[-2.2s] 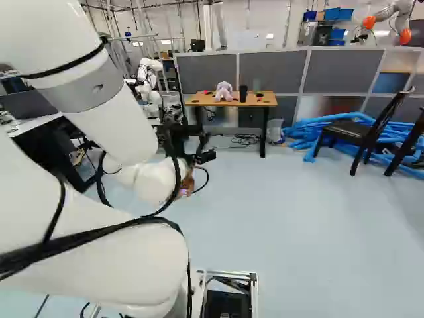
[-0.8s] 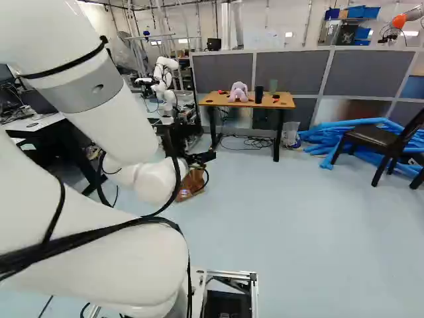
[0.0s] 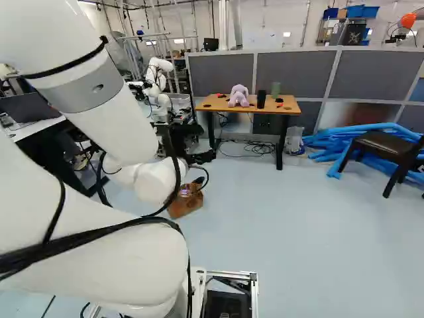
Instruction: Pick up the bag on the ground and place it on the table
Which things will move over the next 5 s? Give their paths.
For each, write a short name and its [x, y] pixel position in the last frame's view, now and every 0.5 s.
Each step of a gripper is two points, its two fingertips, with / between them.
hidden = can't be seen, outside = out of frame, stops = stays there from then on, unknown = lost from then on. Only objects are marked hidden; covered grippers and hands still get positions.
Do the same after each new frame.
brown paper bag: [184, 200] [180, 211] [180, 224] [180, 229] stops
robot gripper: [161, 150]/[187, 148] [161, 150]/[187, 148] [161, 149]/[187, 147] [160, 148]/[188, 145] [159, 150]/[188, 147] [158, 156]/[188, 151] [158, 166]/[189, 161] [158, 181]/[189, 177] [160, 190]/[189, 186] [162, 194]/[189, 189] [164, 198]/[190, 192]

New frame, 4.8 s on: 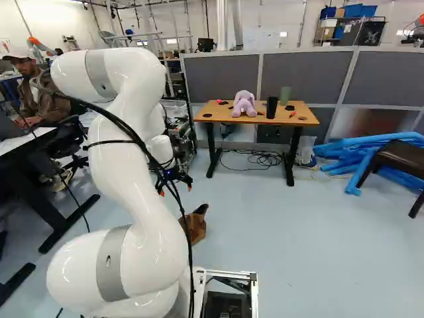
robot gripper: [163, 196]/[189, 191] [165, 200]/[191, 195] [167, 203]/[191, 200] [169, 205]/[191, 206] [172, 207]/[191, 213] [176, 208]/[189, 218] [178, 211]/[189, 223] [181, 214]/[190, 226] [183, 217]/[191, 229] [185, 221]/[191, 232] [188, 227]/[190, 231]

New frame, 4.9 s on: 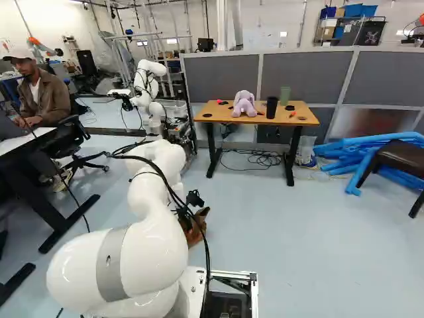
brown paper bag: [183, 231] [185, 233] [187, 232] [188, 228] [189, 223] [189, 219] [188, 215] [187, 212] [185, 208] [183, 205] [181, 201]
robot gripper: [188, 227]/[190, 231] [187, 228]/[189, 231] [186, 225]/[188, 228] [185, 222]/[187, 225] [184, 218]/[186, 221] [184, 215]/[185, 217] [182, 211]/[184, 214] [181, 207]/[183, 209] [179, 202]/[181, 204] [178, 197]/[180, 200] [177, 192]/[179, 195]

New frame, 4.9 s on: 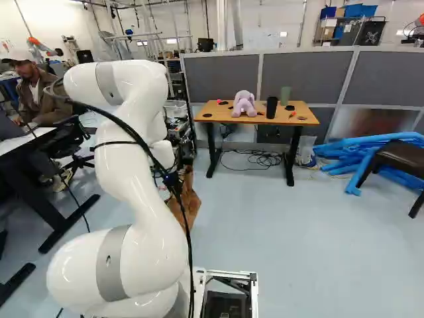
brown paper bag: [181, 202] [179, 199] [178, 196] [177, 191] [177, 185] [179, 180] [181, 175] [182, 171] [183, 169] [183, 164] [183, 158]
robot gripper: [177, 193]/[179, 196] [176, 188]/[178, 191] [176, 183]/[178, 186] [176, 177]/[178, 180] [176, 171]/[178, 174] [177, 165]/[179, 167] [179, 159]/[181, 161] [180, 154]/[182, 157] [181, 150]/[183, 152] [182, 144]/[184, 147] [182, 138]/[184, 140]

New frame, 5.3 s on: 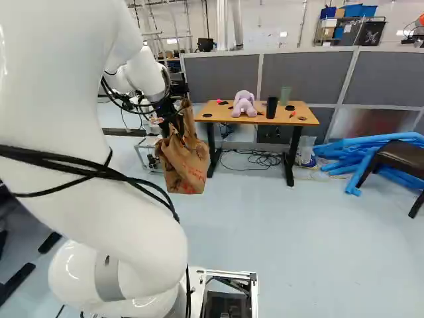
brown paper bag: [183, 153] [182, 147] [181, 143] [180, 139] [177, 133] [175, 125] [174, 118] stops
robot gripper: [182, 133]/[184, 136] [181, 128]/[183, 131] [180, 124]/[182, 126] [180, 119]/[182, 122] [178, 112]/[180, 115] [177, 104]/[180, 106] [177, 96]/[179, 98] stops

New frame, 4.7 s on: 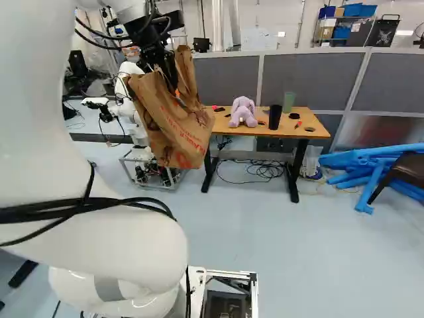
brown paper bag: [174, 115] [174, 115] [173, 115] [173, 115] [174, 115] [174, 114] [175, 113] [176, 114] [177, 119] [179, 124] [181, 128]
robot gripper: [176, 93]/[179, 95] [176, 93]/[179, 95] [176, 93]/[179, 95] [176, 94]/[179, 96] [176, 94]/[179, 96] [176, 93]/[179, 95] [176, 92]/[179, 94] [177, 93]/[179, 95] [177, 98]/[180, 100] [178, 104]/[180, 106] [180, 109]/[182, 110]

